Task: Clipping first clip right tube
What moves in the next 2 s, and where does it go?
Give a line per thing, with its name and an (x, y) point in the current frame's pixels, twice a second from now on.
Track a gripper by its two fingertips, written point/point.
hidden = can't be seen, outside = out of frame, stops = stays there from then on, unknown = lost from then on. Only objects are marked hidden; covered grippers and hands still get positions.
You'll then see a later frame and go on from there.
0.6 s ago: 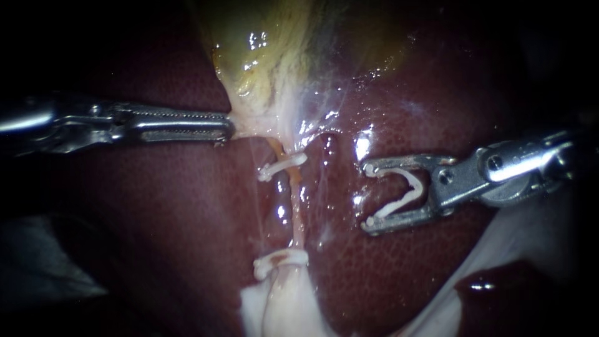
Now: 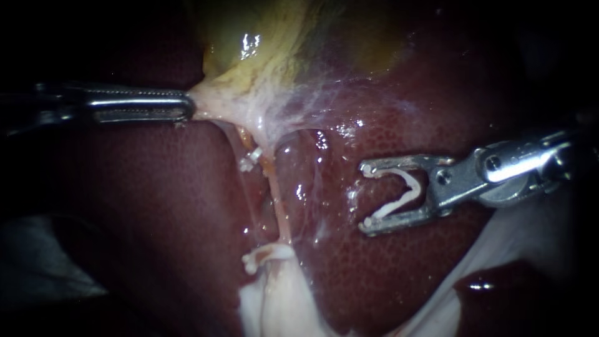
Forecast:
white surgical clip: (392, 195) (356, 208) (313, 204) (297, 221) (282, 238)
right gripper: (361, 168)/(361, 228) (325, 183)/(322, 242) (287, 184)/(281, 232) (268, 204)/(266, 250) (249, 223)/(252, 268)

